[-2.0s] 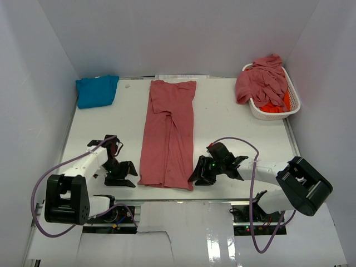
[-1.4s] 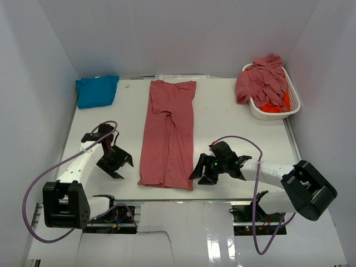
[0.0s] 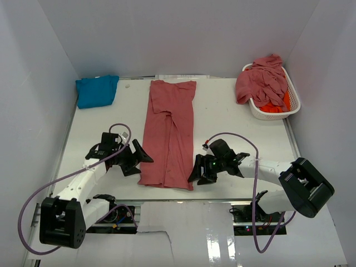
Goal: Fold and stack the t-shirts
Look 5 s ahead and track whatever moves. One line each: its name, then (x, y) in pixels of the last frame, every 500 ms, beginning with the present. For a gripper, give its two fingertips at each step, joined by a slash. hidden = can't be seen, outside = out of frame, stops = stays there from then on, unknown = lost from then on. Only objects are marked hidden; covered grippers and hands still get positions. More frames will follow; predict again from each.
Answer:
dusty red t-shirt: (169, 135) (169, 135) (169, 135) (169, 135) (169, 135) (169, 135) (169, 135) (169, 135) (169, 135) (169, 131) (170, 125)
robot's left gripper: (141, 171)/(153, 161) (145, 172)/(155, 161) (141, 179)/(153, 169) (136, 175)/(149, 165) (135, 180)/(148, 170) (137, 180)/(147, 171) (142, 183)/(150, 178) (143, 183)/(147, 180) (147, 182)/(147, 182) (150, 173)/(150, 173) (152, 156)/(152, 156)
robot's right gripper: (188, 181)/(197, 183) (187, 180)/(196, 183) (187, 180)/(196, 183) (188, 181)/(196, 183) (186, 186)/(189, 187) (188, 186)/(188, 186) (188, 186)/(188, 187) (188, 187)/(189, 187) (189, 185)/(189, 185) (190, 173)/(190, 173) (191, 154)/(191, 154)

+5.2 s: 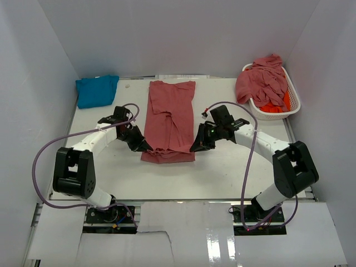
dusty red t-shirt: (170, 123) (169, 119) (169, 118) (169, 116) stops
robot's left gripper: (152, 150)/(152, 150) (151, 134)/(151, 134) (153, 125)/(153, 125) (152, 121)/(152, 121) (152, 115)/(152, 115) (153, 116)/(153, 116) (153, 118)/(153, 118) (152, 116)/(154, 114) (146, 100)/(151, 93) (146, 105)/(149, 101) (157, 125)/(158, 124)
robot's right gripper: (191, 150)/(191, 150) (191, 138)/(191, 138) (191, 131)/(191, 131) (189, 120)/(189, 120) (190, 115)/(190, 115) (189, 117)/(189, 117) (189, 116)/(190, 116) (186, 111)/(189, 113) (185, 105)/(191, 109) (185, 104)/(190, 107) (168, 114)/(172, 116)

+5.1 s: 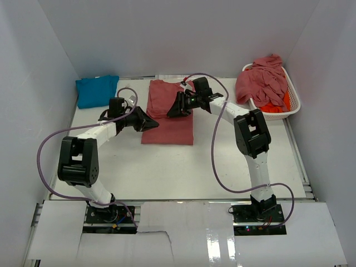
robot's left gripper: (158, 125)/(159, 124) (164, 131)/(164, 131) (164, 133)/(164, 133) (164, 139)/(164, 139) (165, 143)/(165, 143) (164, 149)/(164, 149) (164, 151)/(164, 151) (163, 134)/(163, 134) (162, 139)/(162, 139) stops
robot's right gripper: (167, 115)/(170, 116) (166, 118)/(166, 118) (161, 125)/(161, 125) (162, 125)/(162, 125) (162, 123)/(162, 123) (159, 114)/(159, 114) (173, 92)/(173, 92) (164, 116)/(164, 116) (159, 120)/(159, 120) (156, 117)/(156, 117) (168, 101)/(168, 101)

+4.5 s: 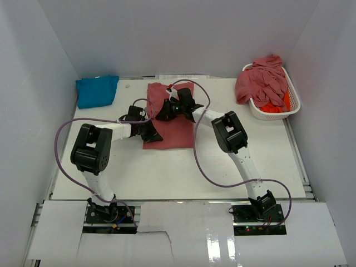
robot's left gripper: (162, 139)/(162, 139) (162, 140)/(162, 140) (154, 119)/(158, 116) (142, 152)/(151, 141) (140, 157)/(149, 146) (137, 153)/(146, 142) (133, 152)/(141, 140) (133, 151)/(141, 140) (133, 152)/(141, 141) (133, 152)/(141, 142) (136, 150)/(142, 142)
robot's right gripper: (157, 117)/(157, 117) (167, 101)/(167, 101) (179, 107)/(185, 107) (188, 144)/(199, 148) (187, 144)/(197, 149) (186, 141)/(195, 147) (184, 143)/(191, 148) (188, 147)/(192, 149) (186, 145)/(192, 149) (189, 147)/(189, 147) (189, 146)/(189, 146)

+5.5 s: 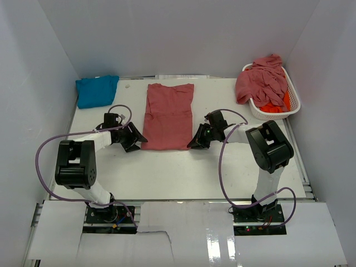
dusty red t-shirt: (169, 117) (169, 117) (172, 122) (177, 144) (180, 150) (182, 150) (181, 143) (181, 139) (182, 139) (182, 139) (182, 136)
robot's left gripper: (139, 148)/(147, 141) (145, 146)/(145, 146) (147, 151)/(147, 151) (154, 175)/(154, 175) (155, 186)/(155, 186) (158, 171)/(158, 171) (155, 156)/(155, 156) (152, 136)/(152, 136) (156, 131)/(156, 131) (158, 129)/(158, 129) (159, 122)/(159, 122)
robot's right gripper: (189, 147)/(189, 147) (189, 147)/(189, 147) (193, 151)/(193, 151) (205, 174)/(205, 174) (212, 187)/(212, 187) (209, 173)/(209, 173) (207, 159)/(207, 159) (206, 138)/(206, 138) (205, 135)/(205, 135) (203, 129)/(203, 129) (205, 125)/(205, 125)

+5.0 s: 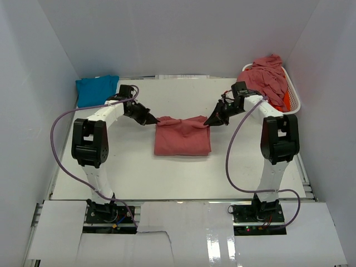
robot's left gripper: (159, 122)/(159, 122) (157, 119)/(157, 119) (158, 119)/(158, 119) (156, 119)/(158, 114) (152, 112)/(157, 101) (170, 102)/(170, 102) (175, 111)/(175, 111) (175, 119)/(175, 119) (169, 122)/(169, 122) (167, 121)/(167, 121) (161, 112)/(161, 112)
robot's right gripper: (205, 125)/(205, 125) (203, 116)/(203, 116) (203, 117)/(204, 118) (203, 110)/(207, 116) (204, 104)/(209, 108) (187, 104)/(187, 104) (179, 116)/(179, 116) (182, 121)/(182, 121) (182, 121)/(182, 121) (201, 116)/(201, 116) (197, 111)/(197, 111)

